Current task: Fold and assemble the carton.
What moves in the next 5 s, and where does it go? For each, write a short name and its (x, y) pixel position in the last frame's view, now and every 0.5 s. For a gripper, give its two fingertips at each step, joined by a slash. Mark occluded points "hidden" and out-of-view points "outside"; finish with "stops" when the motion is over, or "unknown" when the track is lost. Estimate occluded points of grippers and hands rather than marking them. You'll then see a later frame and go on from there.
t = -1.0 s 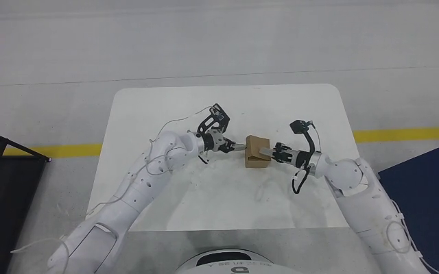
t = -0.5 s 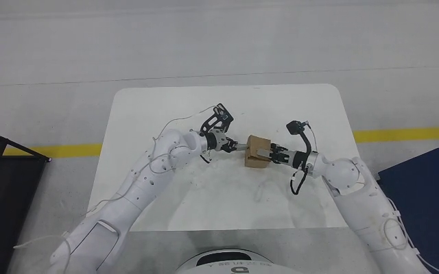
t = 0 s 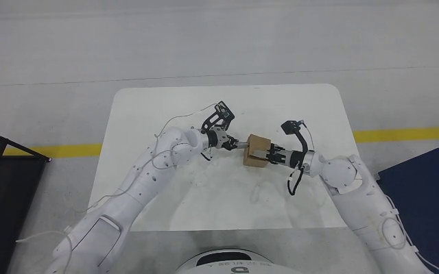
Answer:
small brown cardboard carton: (257, 151) (256, 151) (255, 151) (254, 151) (254, 150) (254, 149) (253, 148) (253, 148) (253, 147) (251, 147) (248, 147)
robot's left gripper: (229, 121)/(249, 147) (228, 121)/(248, 147) (225, 121)/(246, 146) (222, 121)/(244, 145) (228, 118)/(250, 144) (230, 116)/(252, 142) (231, 113)/(253, 139) (221, 113)/(245, 136) (199, 124)/(227, 146) stops
robot's right gripper: (253, 153)/(268, 150) (253, 153)/(268, 150) (254, 153)/(266, 151) (255, 154)/(266, 152) (256, 154)/(266, 151) (256, 151)/(266, 149) (257, 149)/(267, 146) (266, 137)/(266, 136) (254, 143)/(255, 143) (252, 146)/(252, 146) (279, 134)/(280, 134)

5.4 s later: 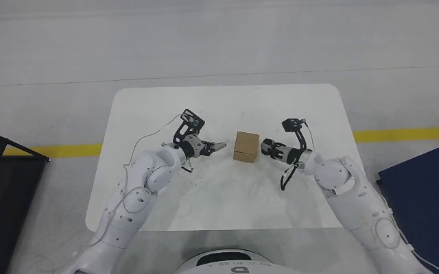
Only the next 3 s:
small brown cardboard carton: (246, 147) (243, 147) (241, 147) (245, 149) (253, 153) (253, 153) (256, 156)
robot's left gripper: (199, 124)/(227, 146) (199, 124)/(227, 146) (194, 123)/(223, 144) (212, 128)/(237, 157) (202, 120)/(228, 148) (217, 116)/(241, 144) (224, 127)/(242, 160)
robot's right gripper: (260, 144)/(260, 144) (253, 146)/(253, 146) (261, 132)/(262, 132) (270, 130)/(270, 130) (279, 141)/(279, 141) (267, 162)/(267, 162) (270, 158)/(270, 158)

